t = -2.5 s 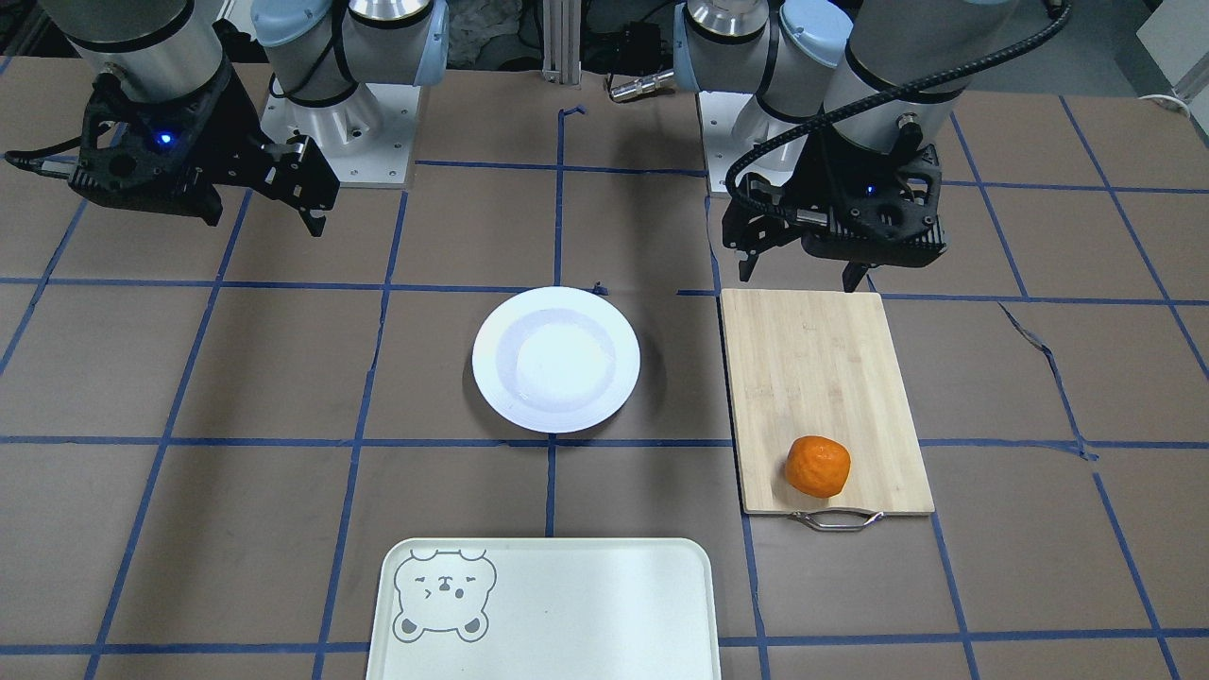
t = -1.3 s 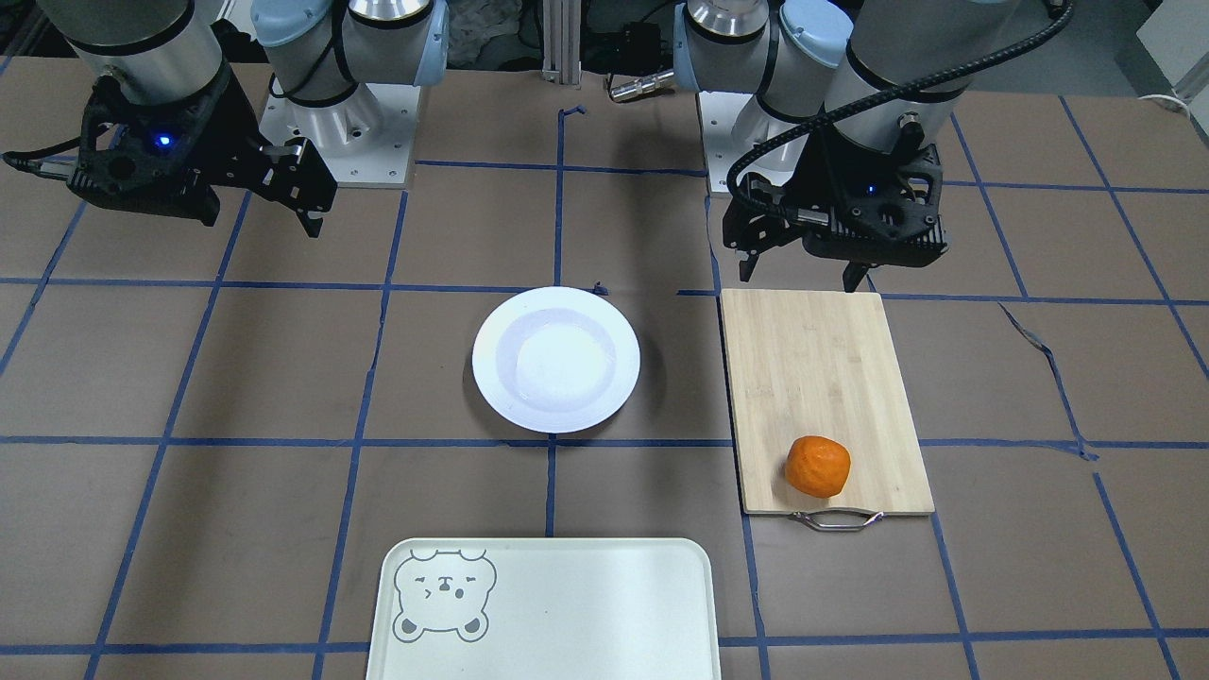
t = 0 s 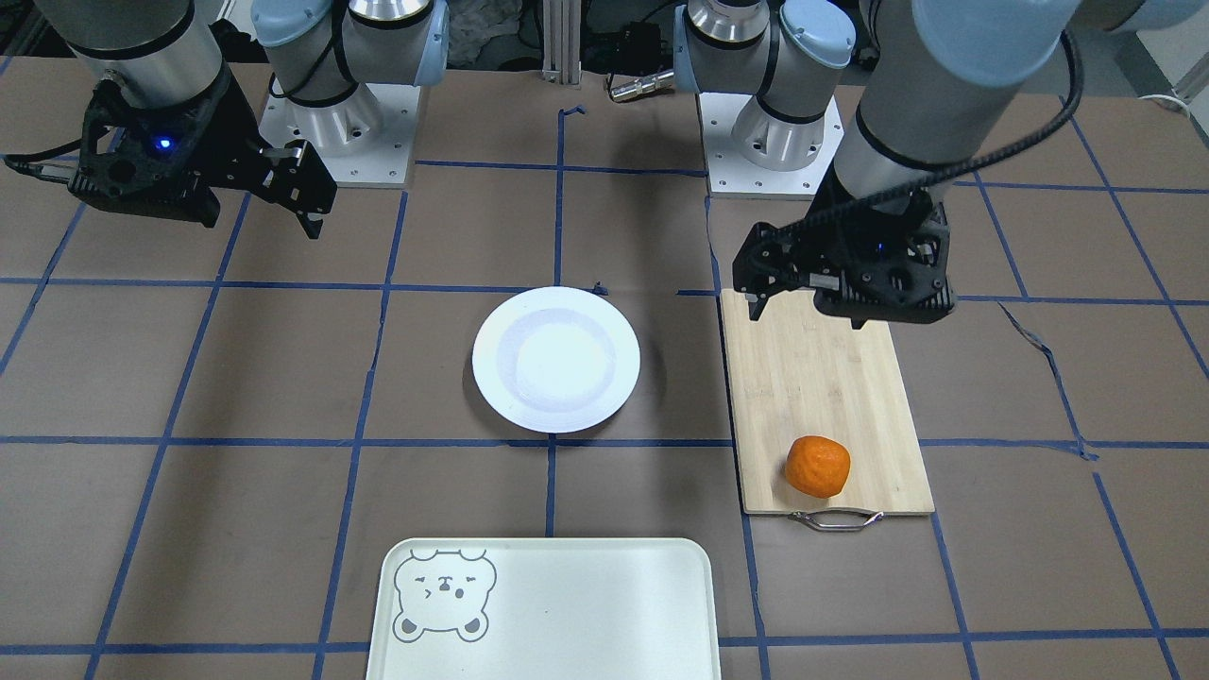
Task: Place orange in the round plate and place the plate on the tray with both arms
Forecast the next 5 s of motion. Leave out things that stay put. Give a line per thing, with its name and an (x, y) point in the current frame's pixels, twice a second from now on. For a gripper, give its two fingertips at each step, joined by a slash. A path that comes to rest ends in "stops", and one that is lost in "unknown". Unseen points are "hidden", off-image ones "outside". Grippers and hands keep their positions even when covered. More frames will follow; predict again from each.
orange: (818, 465) (818, 465) (818, 465) (818, 465) (808, 456) (799, 450) hidden hidden hidden (536, 351) (539, 345)
robot's left gripper: (849, 320)/(756, 312) (873, 431)/(787, 430) (853, 485)/(777, 477) (853, 480)/(782, 467) (844, 475)/(788, 465) (801, 445)/(745, 441) (644, 380)/(589, 382) (575, 322)/(524, 323) (570, 331)/(521, 333) (580, 339)/(515, 341) (618, 312)/(544, 314)
robot's right gripper: (315, 233)/(220, 223) (315, 234)/(221, 223) (315, 234)/(220, 223) (316, 234)/(221, 224) (316, 236)/(221, 225) (317, 236)/(223, 226) (315, 241)/(221, 230) (314, 248)/(222, 237) (318, 251)/(228, 240) (315, 253)/(226, 243) (322, 263)/(237, 258)

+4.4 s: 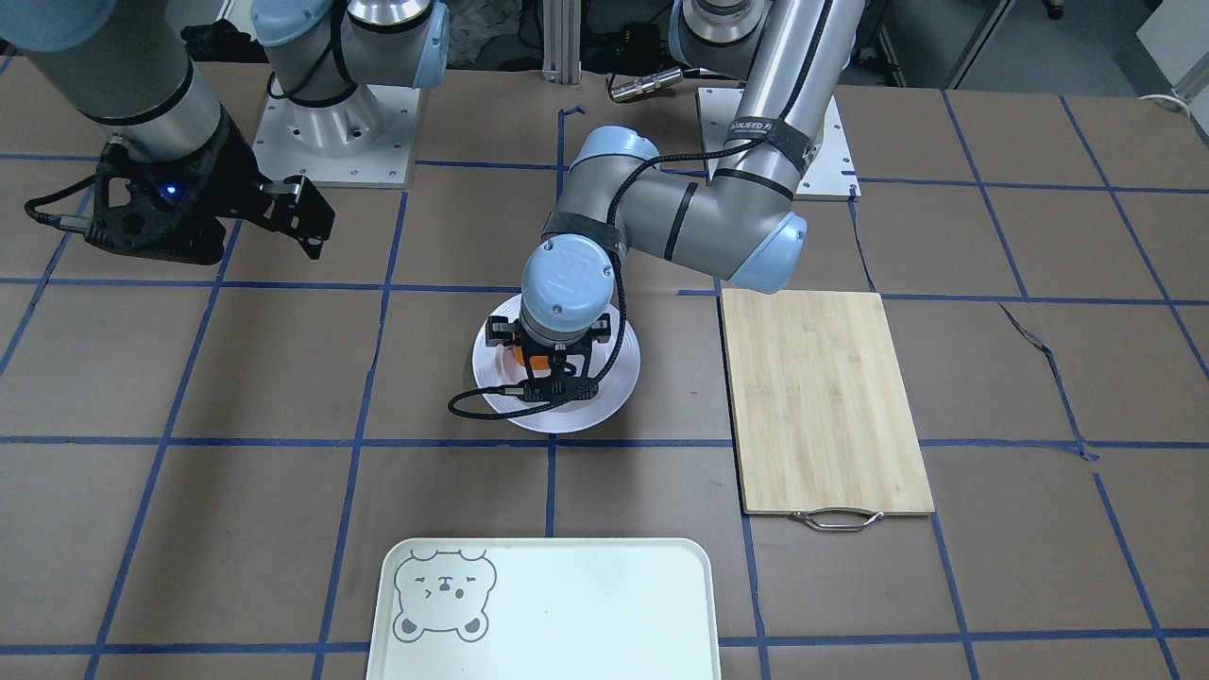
robot's left gripper: (573, 338)/(515, 340) (602, 327)/(532, 329) (673, 269)/(592, 272) (816, 273)/(727, 270) (872, 283)/(781, 281) (874, 280)/(783, 278) (877, 270)/(787, 272) stops
robot's right gripper: (316, 253)/(227, 242) (314, 257)/(226, 248) (342, 297)/(265, 302) (390, 342)/(329, 358) (437, 362)/(387, 381) (477, 373)/(431, 393) (509, 371)/(464, 394) (519, 368)/(476, 390) (523, 370)/(484, 390) (520, 376)/(494, 390) (518, 379)/(499, 388)

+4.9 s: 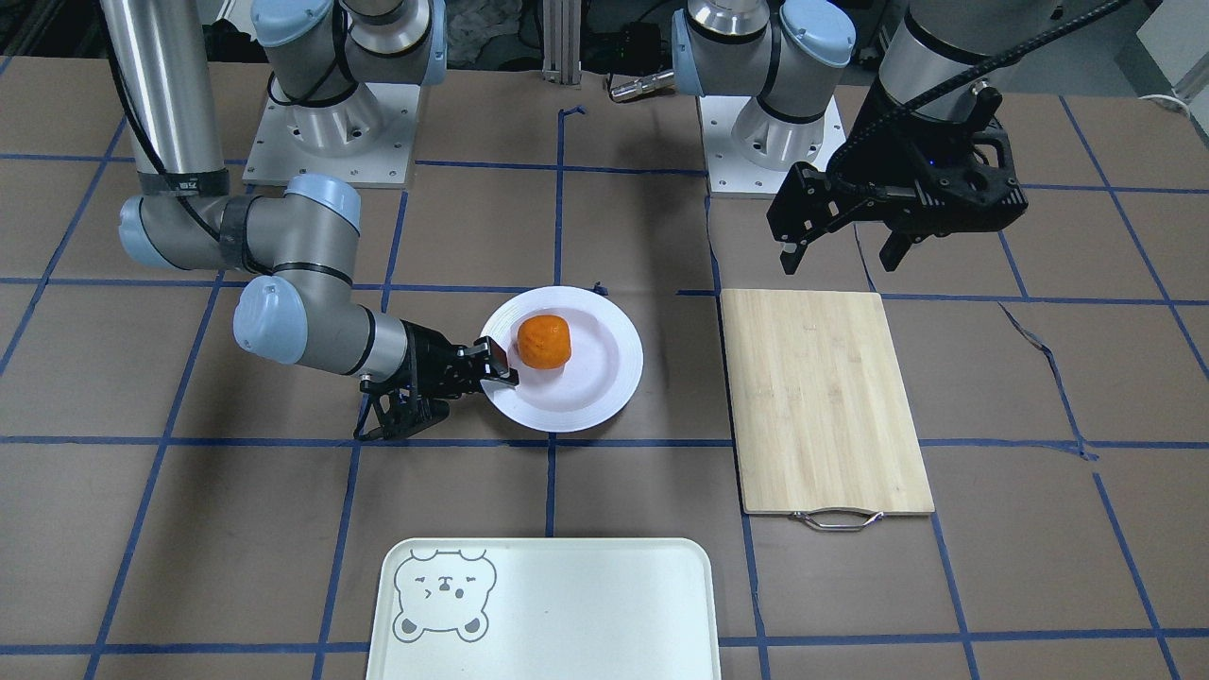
orange: (544, 340) (548, 366) (552, 380) (554, 388) (555, 479) (558, 562) (572, 620) (572, 639) (561, 625) (550, 612) (544, 604)
white round plate: (559, 359) (557, 367) (558, 382) (562, 425) (558, 513) (554, 586) (547, 606) stops
robot's right gripper: (519, 378)/(498, 389) (510, 384)/(507, 386) (508, 400)/(504, 402) (512, 434)/(509, 437) (508, 517)/(504, 519) (490, 611)/(486, 612) (484, 638)/(480, 638) (490, 637)/(472, 639) (465, 638)/(402, 645) (386, 555)/(303, 556) (331, 384)/(238, 379)

